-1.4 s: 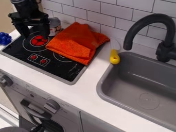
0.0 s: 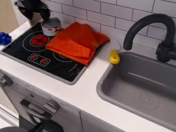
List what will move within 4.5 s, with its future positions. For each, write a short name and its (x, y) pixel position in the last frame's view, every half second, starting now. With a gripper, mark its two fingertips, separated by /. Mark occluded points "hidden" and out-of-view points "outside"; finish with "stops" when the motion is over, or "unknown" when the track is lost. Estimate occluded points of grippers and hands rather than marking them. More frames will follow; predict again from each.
small labelled tin can: (51, 27) (51, 27) (51, 27) (52, 26) (56, 24) (48, 28) (37, 31) (29, 33) stops
black robot gripper: (30, 19)/(46, 21) (39, 17)/(55, 19) (48, 16)/(64, 19) (52, 18)/(67, 21) (51, 19)/(67, 23) (42, 25)/(57, 31) (31, 33)/(45, 41) (17, 36)/(30, 44) (7, 31)/(21, 37) (12, 30)/(28, 33)

